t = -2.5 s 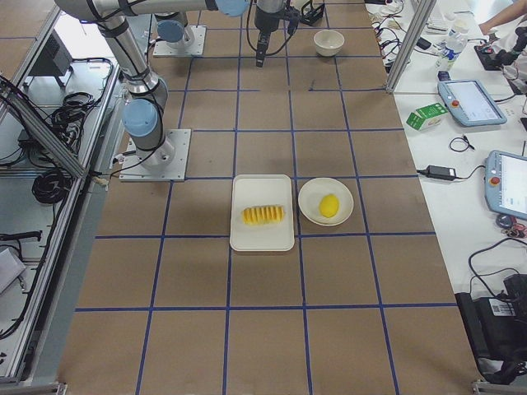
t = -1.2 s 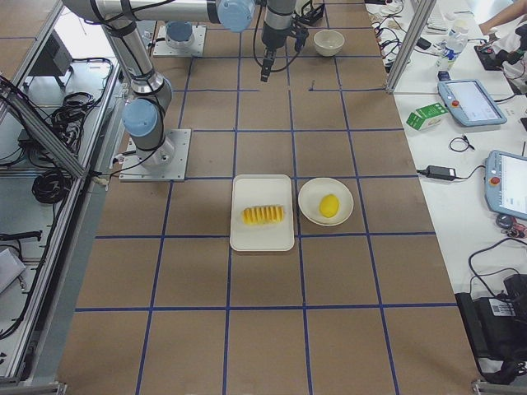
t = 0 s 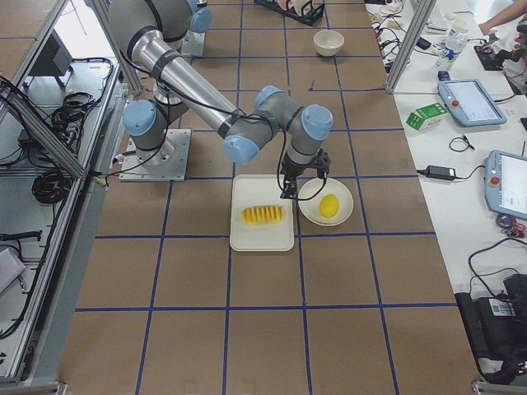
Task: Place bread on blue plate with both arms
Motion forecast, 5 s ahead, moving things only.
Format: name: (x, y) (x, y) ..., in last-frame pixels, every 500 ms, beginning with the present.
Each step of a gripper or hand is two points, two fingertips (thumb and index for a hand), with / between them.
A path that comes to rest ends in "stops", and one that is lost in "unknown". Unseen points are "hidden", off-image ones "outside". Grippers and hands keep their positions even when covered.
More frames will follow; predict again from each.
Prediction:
ridged yellow bread: (263, 215) (263, 215) (263, 215) (263, 215) (263, 215) (268, 208) (276, 196) (280, 178) (279, 146) (278, 114) (282, 98)
black robot gripper: (287, 198)/(287, 189) (282, 209)/(282, 199) (278, 219)/(278, 209) (272, 224)/(273, 213) (271, 222)/(272, 212) (275, 214)/(276, 204) (284, 199)/(284, 192) (288, 180)/(289, 173) (286, 148)/(288, 142) (285, 115)/(287, 109) (288, 98)/(290, 93)

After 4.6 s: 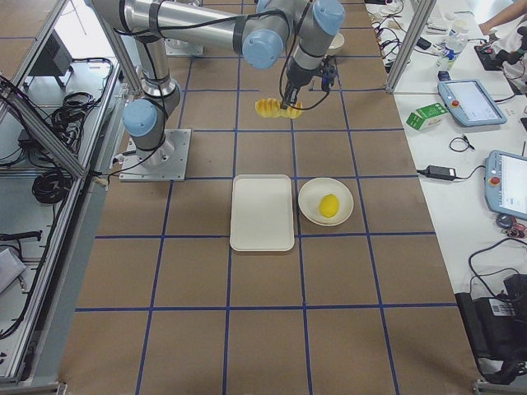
ridged yellow bread: (278, 109) (283, 96) (287, 83) (291, 72) (291, 71) (291, 70) (289, 71) (286, 72) (283, 78) (281, 82) (281, 82)
blue plate: hidden hidden hidden (282, 70) (283, 76) (284, 82) stops
black robot gripper: (285, 109)/(287, 104) (289, 96)/(290, 91) (293, 83)/(294, 78) (296, 72)/(297, 67) (296, 71)/(297, 66) (296, 70)/(297, 65) (294, 71)/(295, 66) (291, 71)/(292, 67) (288, 78)/(289, 73) (288, 82)/(288, 77) (292, 80)/(292, 73)
human hand: (483, 31)/(486, 35) (483, 31)/(486, 35) (483, 31)/(486, 35) (483, 31)/(486, 35) (483, 31)/(486, 35) (483, 31)/(486, 35) (483, 32)/(487, 36) (483, 33)/(489, 38) (496, 48)/(496, 52) (506, 60)/(502, 63) (506, 60)/(502, 63)

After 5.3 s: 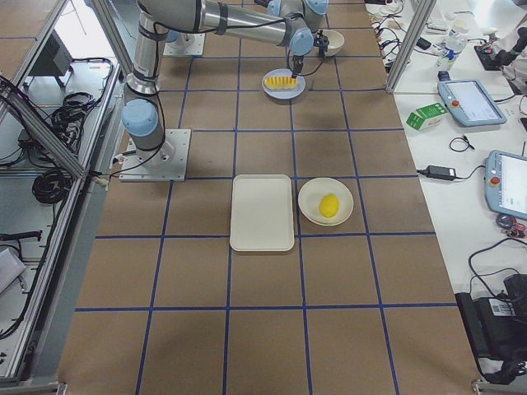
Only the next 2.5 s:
black robot gripper: (295, 78)/(295, 72) (287, 75)/(287, 69) (280, 72)/(280, 66) (272, 69)/(272, 63) stops

